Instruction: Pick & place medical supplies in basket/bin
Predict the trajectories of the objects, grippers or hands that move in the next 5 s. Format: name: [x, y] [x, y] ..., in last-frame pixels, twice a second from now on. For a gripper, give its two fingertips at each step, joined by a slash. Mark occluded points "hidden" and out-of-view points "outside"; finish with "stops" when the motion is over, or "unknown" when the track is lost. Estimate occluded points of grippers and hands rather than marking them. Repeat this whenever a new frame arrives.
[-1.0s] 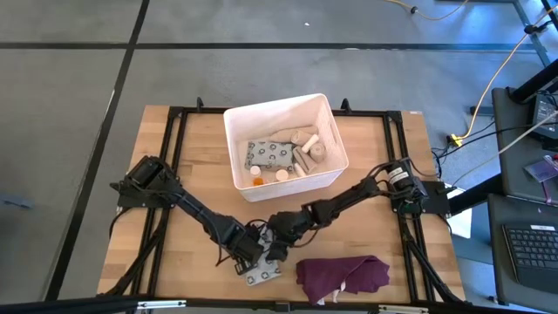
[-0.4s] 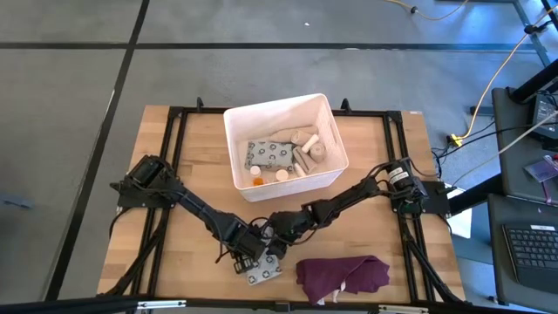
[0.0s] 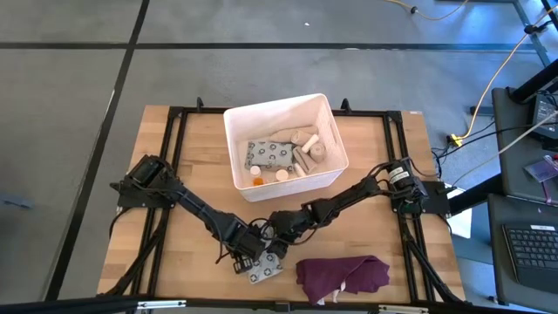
gray patterned fabric pouch: [260, 255] [260, 250] [253, 261] [248, 229] [256, 145] [261, 115] [259, 122] [260, 130] [261, 137] [262, 148] [261, 152]
robot's left gripper: [243, 246]/[243, 246] [237, 243]/[237, 243] [225, 248]/[225, 248] [224, 226]/[224, 226] [225, 187]/[225, 187] [223, 156]/[223, 156] [223, 137]/[224, 137] [222, 125]/[222, 125] [221, 121]/[221, 121] stops
robot's right gripper: [267, 248]/[270, 244] [268, 247]/[270, 243] [262, 254]/[261, 247] [257, 224]/[255, 215] [273, 139]/[274, 133] [281, 109]/[281, 109] [273, 116]/[273, 116] [267, 118]/[267, 118] [267, 120]/[267, 120] [268, 136]/[268, 136] [267, 140]/[267, 139]

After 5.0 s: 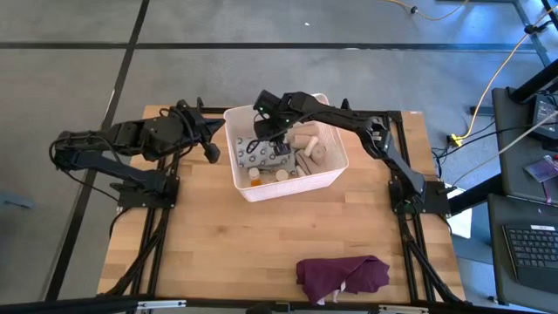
robot's left gripper: [225, 120]/[225, 120] [225, 120]/[225, 120] [224, 120]/[225, 120] [206, 132]/[206, 132] [189, 136]/[189, 136] [184, 133]/[184, 133] [196, 142]/[196, 143] [216, 166]/[216, 166] [220, 171]/[220, 171] stops
robot's right gripper: [267, 140]/[267, 139] [266, 140]/[265, 132] [272, 132]/[273, 122] [309, 168]/[308, 156] [360, 181]/[355, 170] [374, 181]/[369, 171] [379, 184]/[374, 172] [368, 191]/[363, 180] [358, 184]/[356, 174] [351, 184]/[351, 174] [351, 184]/[351, 174]

